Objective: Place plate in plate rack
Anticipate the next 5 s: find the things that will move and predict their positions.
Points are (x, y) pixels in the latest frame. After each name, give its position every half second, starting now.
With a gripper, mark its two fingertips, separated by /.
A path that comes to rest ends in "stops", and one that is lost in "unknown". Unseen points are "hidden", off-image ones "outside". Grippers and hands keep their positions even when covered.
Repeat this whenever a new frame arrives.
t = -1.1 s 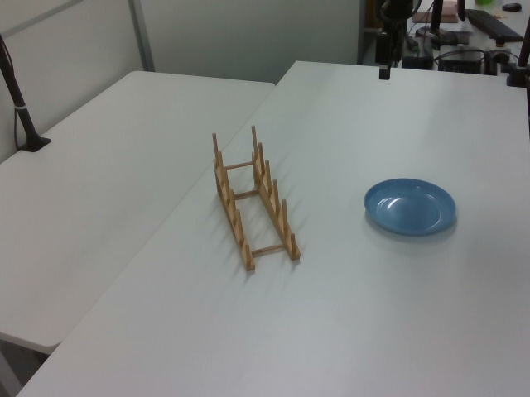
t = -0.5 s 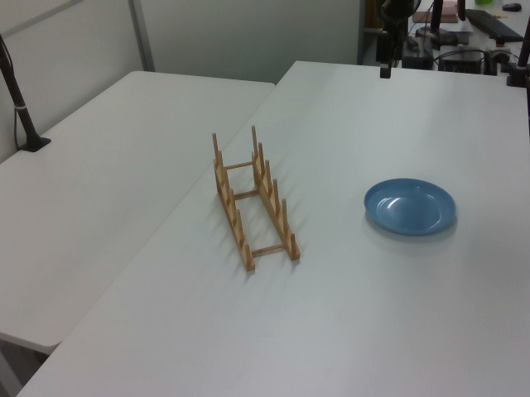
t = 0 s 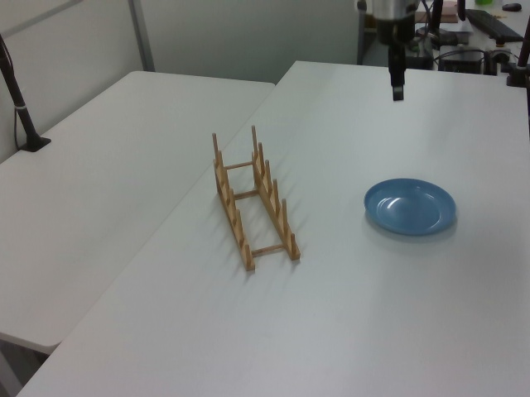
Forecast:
blue plate: (410, 207) (410, 207) (410, 207) (408, 206) (396, 183) (360, 141) (309, 121) (275, 119) (259, 124) (251, 139) (247, 156)
robot gripper: (398, 99)/(397, 85) (401, 147)/(395, 132) (399, 182)/(394, 173) (396, 182)/(394, 178) (385, 154)/(384, 151) (361, 110)/(360, 106) (327, 88)/(325, 83) (302, 90)/(298, 84) (287, 102)/(283, 96) (279, 123)/(275, 117) (273, 144)/(269, 138)

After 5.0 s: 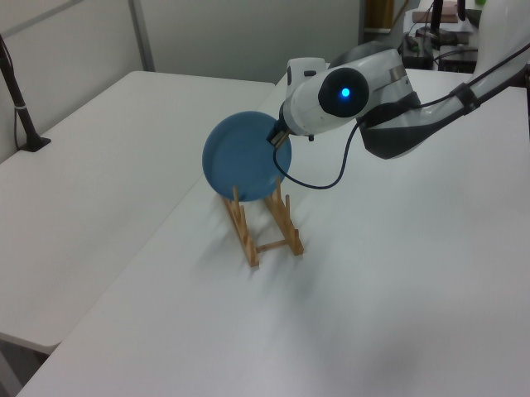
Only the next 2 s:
blue plate: (247, 156) (251, 167) stops
robot gripper: (273, 145)/(269, 139) (272, 146)/(266, 138) (268, 128)/(261, 120) (316, 93)/(313, 79) (370, 64)/(371, 49)

